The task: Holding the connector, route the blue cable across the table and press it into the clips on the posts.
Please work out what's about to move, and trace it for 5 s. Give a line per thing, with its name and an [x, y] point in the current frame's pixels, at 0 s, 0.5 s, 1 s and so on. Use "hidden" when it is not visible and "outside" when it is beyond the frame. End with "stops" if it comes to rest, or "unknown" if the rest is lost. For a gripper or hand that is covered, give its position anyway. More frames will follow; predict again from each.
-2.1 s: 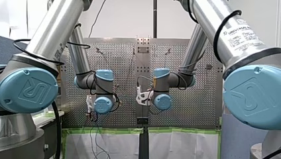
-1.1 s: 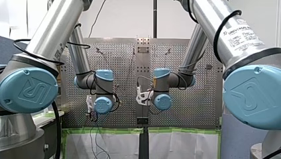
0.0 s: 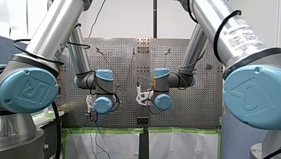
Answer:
blue cable with connector: [102, 125] [102, 125] [102, 125] [102, 125] [102, 125] [102, 125] [101, 125] [101, 126] [101, 122] [101, 116] [101, 111]
robot's left gripper: [114, 96] [114, 96] [114, 96] [114, 96] [114, 95] [114, 95] [113, 96] [115, 95] [110, 88] [109, 78] [103, 72]
robot's right gripper: [150, 95] [150, 95] [150, 95] [150, 95] [150, 95] [150, 95] [149, 110] [149, 119] [140, 100] [132, 78] [130, 66]

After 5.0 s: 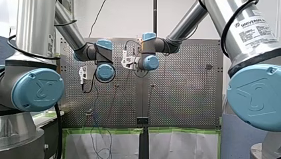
blue cable with connector: [101, 111] [97, 108] [97, 104] [96, 102] [95, 101] [94, 99] [92, 99] stops
robot's left gripper: [103, 72] [99, 64] [97, 60] [96, 55] [93, 50] [91, 49] [87, 50] [89, 50] [89, 49] [90, 56] [89, 58]
robot's right gripper: [130, 66] [126, 64] [125, 57] [122, 55] [122, 51] [118, 50] [118, 51] [117, 52] [118, 50] [119, 50] [121, 50]

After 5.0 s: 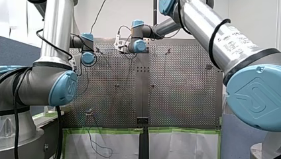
blue cable with connector: [92, 101] [92, 99] [92, 98] [94, 99] [97, 100] [97, 101] [97, 101] [97, 102] stops
robot's left gripper: [89, 58] [86, 55] [87, 53] [89, 49] [93, 48] [101, 46] [104, 46] [105, 48] [106, 49] [105, 49] [104, 54]

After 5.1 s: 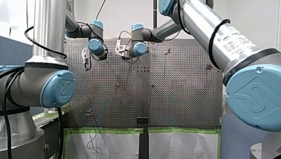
blue cable with connector: [96, 104] [98, 101] [98, 99] [99, 98] [99, 97] [101, 97] [101, 97] stops
robot's left gripper: [105, 55] [104, 62] [104, 75] [105, 77] [106, 83] [107, 85] [109, 85] [109, 84] [108, 81] [107, 84] [107, 85]
robot's right gripper: [123, 57] [124, 66] [127, 75] [128, 79] [129, 82] [130, 88] [134, 87] [137, 87] [139, 86] stops

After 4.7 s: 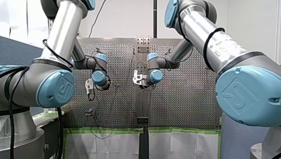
blue cable with connector: [103, 95] [103, 95] [104, 95] [104, 95] [105, 95] [105, 95] [105, 95] [105, 95] [104, 93] [105, 90] [106, 86]
robot's left gripper: [107, 85] [108, 85] [116, 81] [127, 82] [127, 85] [128, 88] [127, 89] [126, 89] [127, 83] [128, 72] [128, 61]
robot's right gripper: [141, 86] [141, 86] [143, 86] [143, 86] [143, 86] [144, 86] [144, 86] [144, 86] [146, 76] [148, 67] [151, 59]

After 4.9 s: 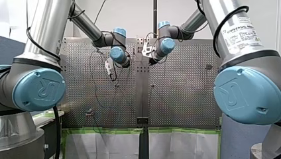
blue cable with connector: [106, 87] [108, 83] [108, 83] stops
robot's left gripper: [128, 63] [128, 50] [126, 47] [127, 51] [126, 52] [125, 54] [124, 55] [123, 51] [125, 48] [133, 45] [142, 44]
robot's right gripper: [150, 62] [151, 48] [150, 45] [151, 51] [152, 50] [155, 51] [157, 52] stops

